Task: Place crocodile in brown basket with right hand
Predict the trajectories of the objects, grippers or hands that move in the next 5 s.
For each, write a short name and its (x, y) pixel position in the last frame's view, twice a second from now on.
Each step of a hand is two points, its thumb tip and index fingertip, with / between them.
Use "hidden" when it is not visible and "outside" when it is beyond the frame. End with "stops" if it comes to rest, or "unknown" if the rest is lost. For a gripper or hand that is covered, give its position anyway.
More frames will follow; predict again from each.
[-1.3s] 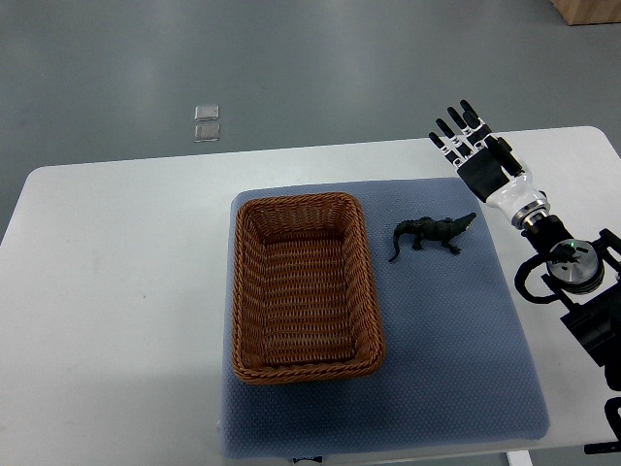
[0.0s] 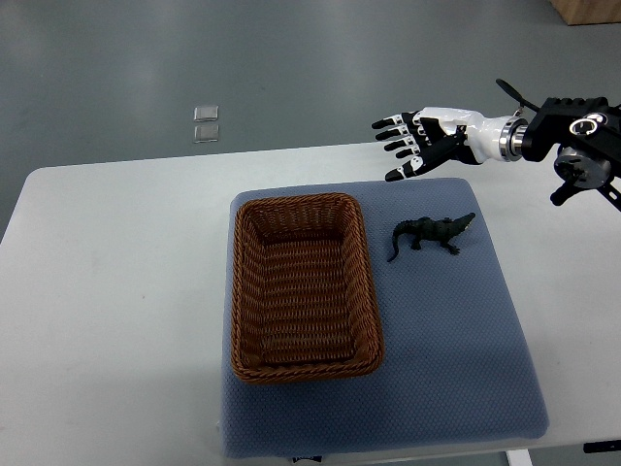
dark toy crocodile: (434, 231) (434, 231) (434, 231) (434, 231) (434, 233) (434, 234) (437, 229) (443, 192) (435, 104) (357, 159) (277, 223)
right robot hand: (387, 178)/(374, 125) (431, 193)/(404, 141) (437, 214)/(404, 165) (433, 239)/(401, 197) (435, 242)/(406, 210) (437, 245)/(412, 220) (437, 241)/(418, 220) (446, 204)/(424, 183) (446, 115)/(415, 92) (366, 169)/(336, 147) (283, 231)/(254, 210)

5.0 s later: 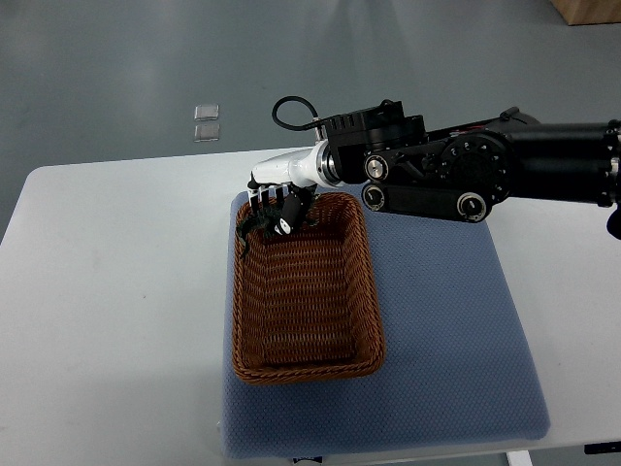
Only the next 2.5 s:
dark toy crocodile: (277, 222) (278, 254) (303, 276) stops
right robot hand: (283, 231)/(254, 210) (283, 262)/(254, 240) (309, 282)/(272, 255) (357, 221)/(329, 193) (406, 160)/(386, 131) (455, 98)/(443, 68)

